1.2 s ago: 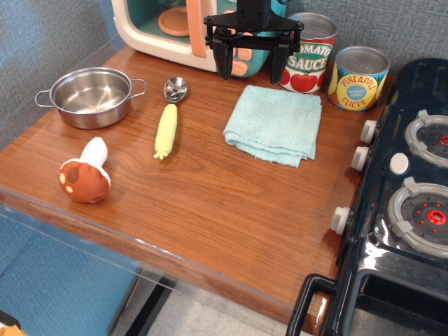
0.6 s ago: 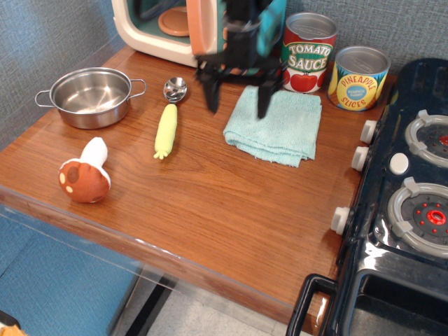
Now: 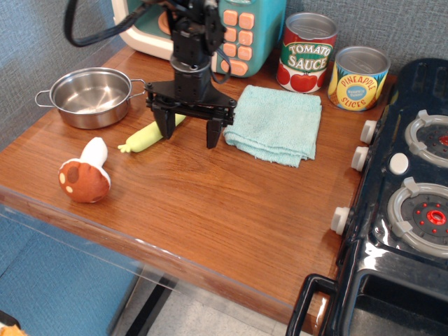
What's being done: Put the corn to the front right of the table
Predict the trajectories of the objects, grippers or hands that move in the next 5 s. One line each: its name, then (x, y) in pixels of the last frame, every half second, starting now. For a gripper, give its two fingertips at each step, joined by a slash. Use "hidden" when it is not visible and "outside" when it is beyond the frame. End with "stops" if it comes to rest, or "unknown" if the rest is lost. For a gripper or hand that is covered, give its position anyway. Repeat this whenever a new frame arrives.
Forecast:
spoon with yellow-green corn handle: (167, 123) (167, 122) (167, 122) (166, 122) (166, 121) (167, 122) (168, 123) (162, 125) (153, 111) (166, 122) (202, 172)
black robot gripper: (167, 137)/(211, 147) (159, 129)/(202, 136) (155, 124)/(195, 134) (156, 123)/(191, 143) (153, 122)/(185, 142) (148, 122)/(179, 142) (142, 122)/(172, 141) (149, 124)/(171, 137) (147, 111)/(166, 119) (156, 117)/(181, 122) (192, 167)/(218, 174)

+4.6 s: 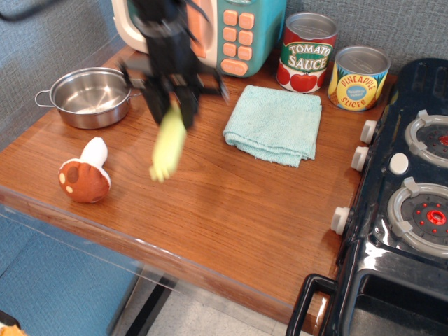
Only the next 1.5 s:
spoon with yellow-green corn handle: (172, 131) (210, 183) (237, 214) (247, 216)
black robot gripper: (161, 124)/(188, 128) (200, 178)/(225, 185) (224, 206)/(256, 218) (226, 195)/(278, 214)

